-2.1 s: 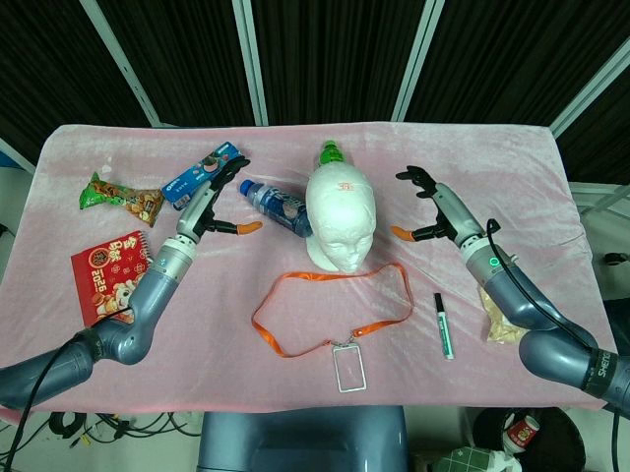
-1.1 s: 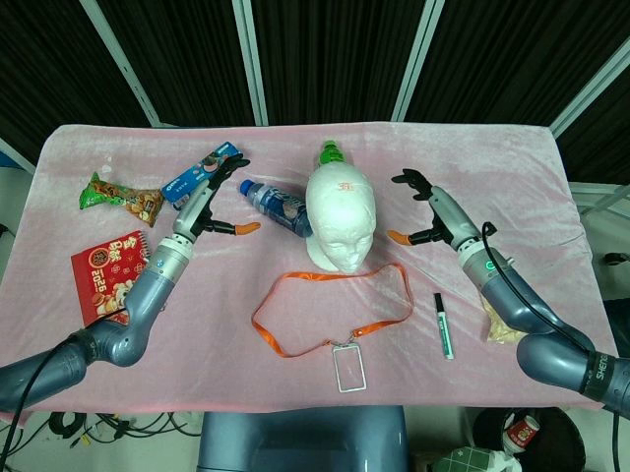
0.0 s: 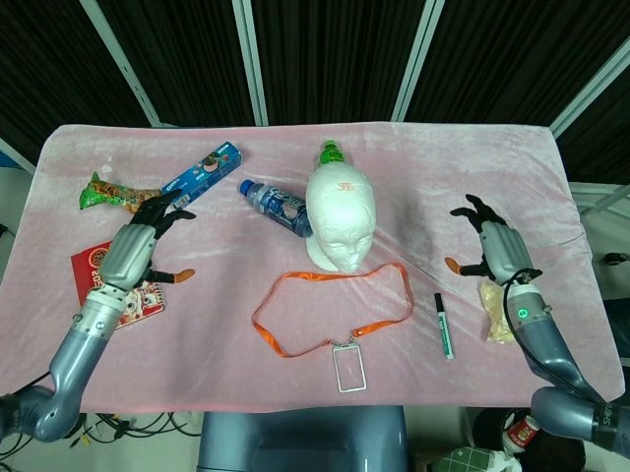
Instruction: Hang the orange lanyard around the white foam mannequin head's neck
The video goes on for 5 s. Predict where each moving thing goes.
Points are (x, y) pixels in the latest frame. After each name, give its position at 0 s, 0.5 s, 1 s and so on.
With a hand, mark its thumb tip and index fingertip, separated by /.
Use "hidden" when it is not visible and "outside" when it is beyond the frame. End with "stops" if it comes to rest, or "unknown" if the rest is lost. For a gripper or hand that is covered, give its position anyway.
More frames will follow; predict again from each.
left robot hand: (193, 271)/(195, 216) (159, 291)/(157, 236) (156, 292)/(154, 237) (158, 292)/(156, 237) (157, 292)/(154, 237) (154, 291)/(150, 236) (154, 290)/(150, 235) (157, 291)/(155, 238) (189, 284)/(186, 241) (223, 292)/(221, 254) (253, 299)/(248, 265)
right robot hand: (446, 259)/(451, 212) (417, 285)/(417, 251) (384, 283)/(384, 258) (377, 284)/(376, 265) (370, 283)/(369, 265) (363, 281)/(363, 268) (361, 277)/(363, 272) stops

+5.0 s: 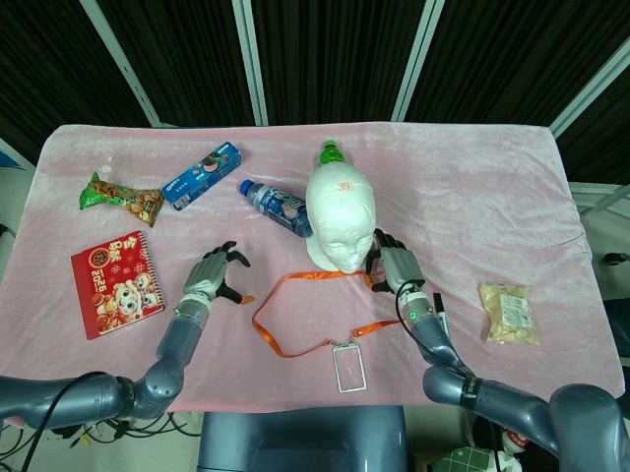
left robot hand: (253, 299)/(248, 265) (262, 306)/(260, 277) (268, 310)/(264, 285) (276, 308)/(272, 286) (274, 305)/(270, 290) (271, 304)/(268, 293) (268, 302)/(266, 295) (266, 302)/(264, 298) (265, 302)/(263, 299) (273, 301)/(270, 298) (271, 301)/(269, 298)
right robot hand: (365, 274)/(368, 272) (366, 274)/(369, 272) (369, 274)/(372, 272) (367, 275)/(370, 273) (365, 275)/(368, 273) (366, 275)/(369, 274) (366, 276)/(369, 274) (366, 276)/(369, 275) (366, 275)/(369, 273) (358, 274)/(361, 271) (381, 272)/(385, 269)

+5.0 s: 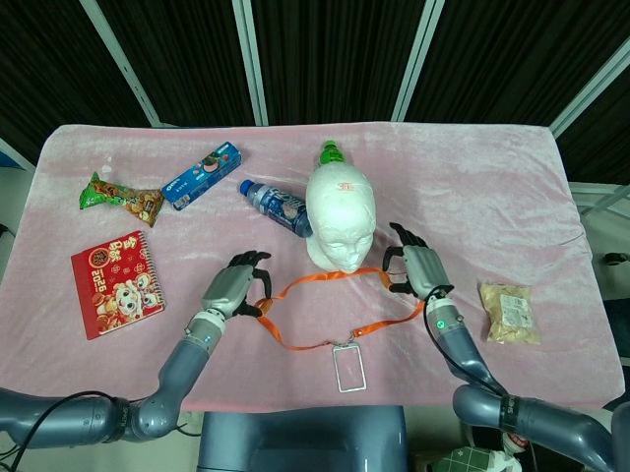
orange lanyard with clear badge holder: (341, 322) (353, 322) (348, 306) (327, 265) (333, 239) (335, 225) (321, 216) (314, 218) (316, 217) (321, 240) (321, 240)
left robot hand: (271, 301)/(269, 298) (282, 314)/(281, 309) (279, 276)/(276, 272) (262, 223)/(257, 219) (272, 208)/(266, 205) (273, 192)/(268, 189) (261, 177)/(256, 174) (259, 176)/(254, 169) (261, 181)/(256, 168) (271, 198)/(261, 155) (249, 214)/(243, 166)
right robot hand: (381, 272)/(385, 269) (407, 273)/(409, 269) (411, 250)/(413, 246) (397, 223)/(401, 219) (411, 190)/(416, 186) (415, 169)/(420, 165) (395, 158)/(399, 154) (369, 155)/(373, 151) (378, 141)/(382, 138) (381, 169)/(387, 122) (431, 166)/(440, 125)

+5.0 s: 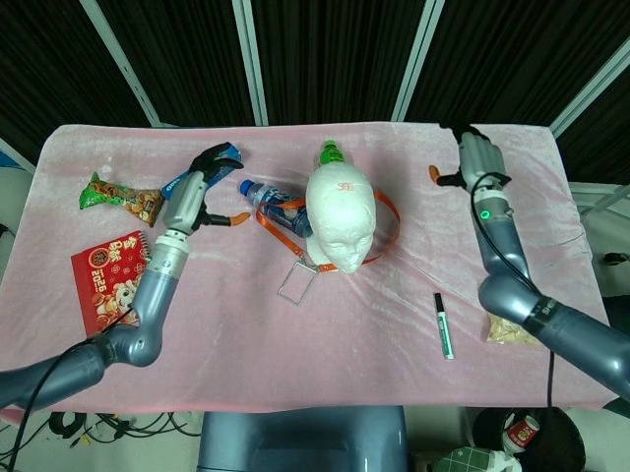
orange lanyard with clear badge holder: (321, 240) (321, 240) (321, 240) (321, 240) (321, 240) (321, 240) (321, 240) (321, 241) (322, 245) (324, 250) (326, 255)
left robot hand: (249, 214)/(243, 166) (178, 264)/(173, 218) (115, 318)/(104, 275) (91, 337)/(79, 291) (89, 336)/(77, 289) (88, 335)/(75, 288) (84, 332)/(69, 286) stops
right robot hand: (431, 166)/(440, 125) (516, 235)/(518, 201) (510, 287)/(505, 260) (432, 337)/(420, 314) (367, 336)/(351, 309) (335, 321)/(321, 296) (317, 319)/(303, 295) (308, 323)/(296, 301) (309, 329)/(297, 310) (318, 337)/(305, 321) (330, 343)/(317, 328)

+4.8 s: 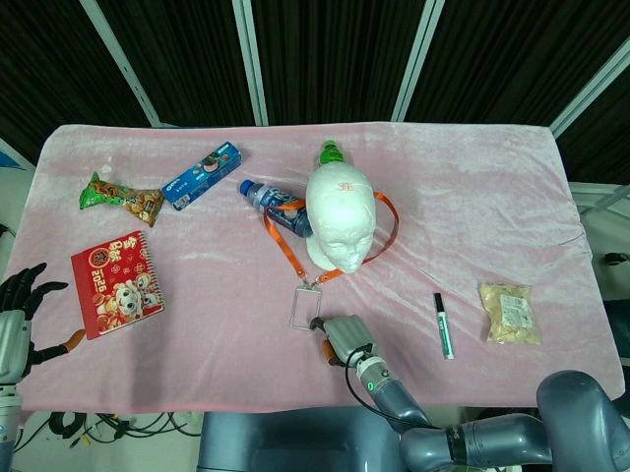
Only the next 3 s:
orange lanyard with clear badge holder: (325, 253) (327, 258) (332, 265) (337, 272) stops
left robot hand: (84, 330)/(68, 285) (83, 330)/(67, 285) (82, 329)/(66, 284) (81, 329)/(64, 284) (81, 329)/(64, 284) (86, 335)/(74, 289) (92, 348)/(78, 299)
right robot hand: (325, 341)/(312, 325) (337, 346)/(324, 333) (354, 351)/(343, 340) (370, 361)/(358, 350) (374, 360)/(359, 340) (464, 328)/(462, 281) (519, 346)/(526, 294)

